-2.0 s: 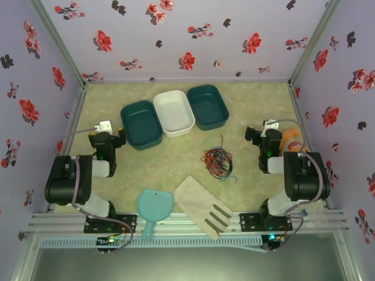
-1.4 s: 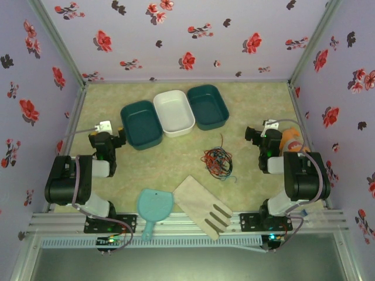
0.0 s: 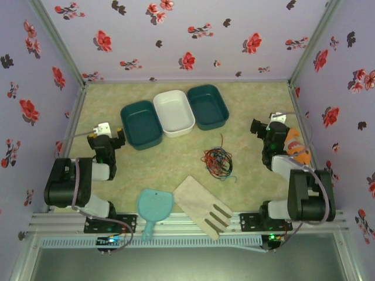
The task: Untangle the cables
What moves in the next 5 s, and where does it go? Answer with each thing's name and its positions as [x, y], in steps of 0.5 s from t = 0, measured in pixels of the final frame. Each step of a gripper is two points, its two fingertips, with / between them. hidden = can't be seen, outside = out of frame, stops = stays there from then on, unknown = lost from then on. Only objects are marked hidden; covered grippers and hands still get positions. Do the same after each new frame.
black cable: [221, 162] [221, 162] [221, 162] [221, 162] [221, 162] [222, 162] [222, 163] [222, 163] [222, 163] [222, 162] [215, 155]
black cable: [221, 163] [221, 163] [221, 163] [221, 163] [221, 163] [221, 163] [221, 163] [221, 163] [221, 163] [221, 162] [214, 155]
black cable: [219, 160] [219, 160] [219, 160] [219, 160] [219, 160] [219, 160] [220, 161] [220, 161] [220, 161] [219, 161] [213, 154]
red cables: [216, 160] [216, 160] [216, 160] [216, 160] [216, 160] [216, 160] [216, 161] [215, 161] [215, 161] [215, 161] [210, 156]
light blue cables: [221, 165] [221, 165] [221, 165] [221, 165] [221, 165] [221, 165] [221, 165] [221, 165] [221, 165] [221, 165] [214, 160]
robot's left gripper: [96, 133]/[117, 129] [86, 123]/[108, 116] [125, 124]/[144, 119] [173, 131]/[192, 133] [191, 140]/[205, 142] [200, 148]/[211, 150] [206, 151]/[206, 151] [197, 151]/[197, 151] [195, 150]/[196, 150] [194, 148]/[202, 149] [191, 146]/[203, 148]
robot's right gripper: [259, 121]/[279, 126] [262, 121]/[283, 129] [246, 128]/[265, 133] [230, 140]/[241, 143] [222, 147]/[230, 150] [220, 153]/[226, 156] [223, 153]/[230, 156] [231, 151]/[238, 153] [234, 164]/[241, 167] [230, 163]/[234, 165] [224, 157]/[224, 157]

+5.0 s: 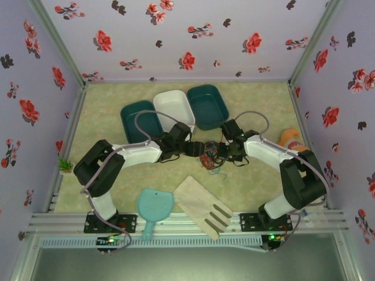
black cable: [215, 155] [219, 155] [223, 151] [230, 148] [237, 146] [234, 145] [232, 142] [242, 133] [277, 105] [267, 96] [247, 91]
black cable: [214, 155] [217, 156] [218, 154] [220, 154] [222, 153] [222, 153] [221, 153] [217, 155] stops
robot's left gripper: [191, 146]/[203, 148] [196, 145]/[201, 145] [192, 152]/[193, 152] [190, 150]/[190, 150] [189, 150]/[189, 150] [198, 140]/[209, 147] [224, 145]/[230, 151] [218, 151]/[218, 152] [211, 157]/[212, 157] [207, 153]/[215, 159] [189, 134]/[208, 145]
robot's right gripper: [224, 157]/[224, 157] [231, 152]/[231, 152] [235, 148]/[235, 148] [245, 147]/[245, 147] [254, 144]/[255, 144] [249, 143]/[250, 143] [245, 140]/[245, 140] [263, 132]/[263, 132] [290, 109]/[290, 109] [297, 99]/[297, 99] [261, 91]/[261, 91]

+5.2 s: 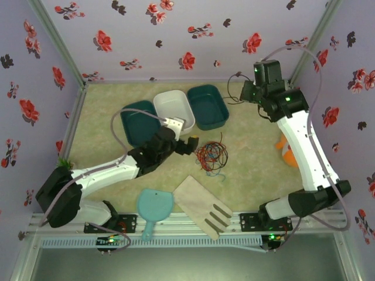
black cable: [239, 90] [226, 89] [214, 100] [210, 110] [210, 112] stops
robot's left gripper: [175, 129]/[195, 136] [148, 118]/[169, 117] [145, 117]/[166, 113] [144, 116]/[165, 112] [144, 116]/[165, 111] [152, 113]/[170, 110] [157, 110]/[176, 107] [161, 108]/[180, 106] [163, 109]/[182, 107] stops
robot's right gripper: [251, 89]/[251, 89] [236, 87]/[236, 87] [225, 90]/[225, 90] [215, 99]/[218, 99] [215, 108]/[223, 107] [226, 116]/[237, 116] [231, 130]/[247, 132] [231, 133]/[252, 137] [231, 135]/[252, 139] [225, 140]/[246, 143] [217, 145]/[230, 146]

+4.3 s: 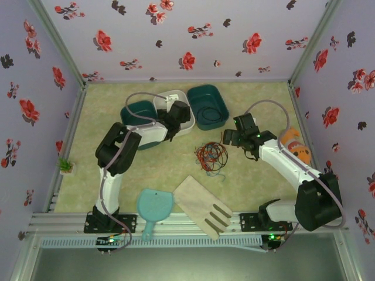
black cable: [216, 156] [216, 156] [216, 156] [217, 148] [219, 135] [223, 119] [229, 96] [217, 90] [210, 100] [210, 111] [210, 114]
robot's left gripper: [164, 110]/[183, 108] [165, 110]/[183, 108] [163, 110]/[182, 108] [162, 109]/[181, 106] [161, 108]/[181, 106] [160, 109]/[180, 106] [163, 107]/[183, 106] [167, 115]/[186, 117] [176, 127]/[193, 132] [184, 133]/[199, 142] [193, 135]/[205, 145]
robot's right gripper: [229, 137]/[250, 141] [220, 144]/[237, 146] [214, 148]/[223, 149] [218, 146]/[218, 146] [225, 124]/[225, 124] [233, 105]/[233, 105] [238, 85]/[238, 85] [223, 81]/[223, 81] [214, 90]/[214, 90] [208, 94]/[216, 96] [212, 103]/[221, 105]

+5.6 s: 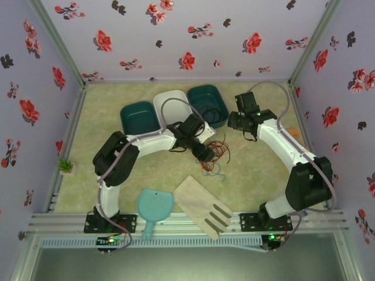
black cable: [216, 152] [216, 152] [216, 152] [212, 150] [210, 148] [209, 145] [209, 144] [211, 144] [212, 146] [213, 145] [215, 144]
light blue cables: [211, 160] [211, 160] [210, 161] [207, 163] [204, 163] [204, 162] [204, 161] [204, 163] stops
robot's left gripper: [202, 146]/[212, 156] [203, 151]/[207, 155] [204, 153]/[204, 154] [201, 149]/[202, 150] [200, 146]/[201, 146] [201, 141]/[202, 142] [202, 142]/[202, 142] [203, 145]/[203, 146] [208, 146]/[208, 146] stops
robot's right gripper: [233, 121]/[242, 124] [234, 144]/[241, 146] [228, 152]/[235, 154] [232, 145]/[240, 149] [226, 149]/[232, 153] [222, 143]/[228, 147] [221, 141]/[226, 144] [229, 131]/[234, 134] [216, 133]/[223, 136] [212, 136]/[219, 139] [215, 136]/[216, 136]

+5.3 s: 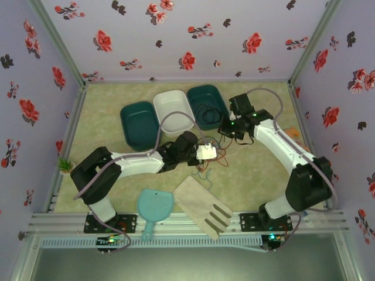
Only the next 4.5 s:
black cable: [216, 143] [226, 136] [261, 118] [250, 111] [235, 103] [224, 93] [213, 101] [208, 108] [208, 111] [208, 112]
red cables: [210, 155] [212, 155] [212, 154] [208, 150] [205, 148] stops
light blue cables: [205, 164] [206, 163] [204, 164] [201, 161] [199, 158] stops
robot's left gripper: [207, 149]/[207, 150] [205, 151]/[205, 152] [203, 150]/[203, 150] [199, 140]/[199, 140] [195, 134]/[195, 134] stops
robot's right gripper: [221, 132]/[221, 132] [241, 120]/[241, 120] [269, 107]/[269, 107] [269, 95]/[269, 95] [250, 65]/[251, 65] [234, 60]/[234, 60] [211, 78]/[211, 78] [202, 99]/[202, 99] [201, 109]/[203, 109] [203, 97]/[213, 98]

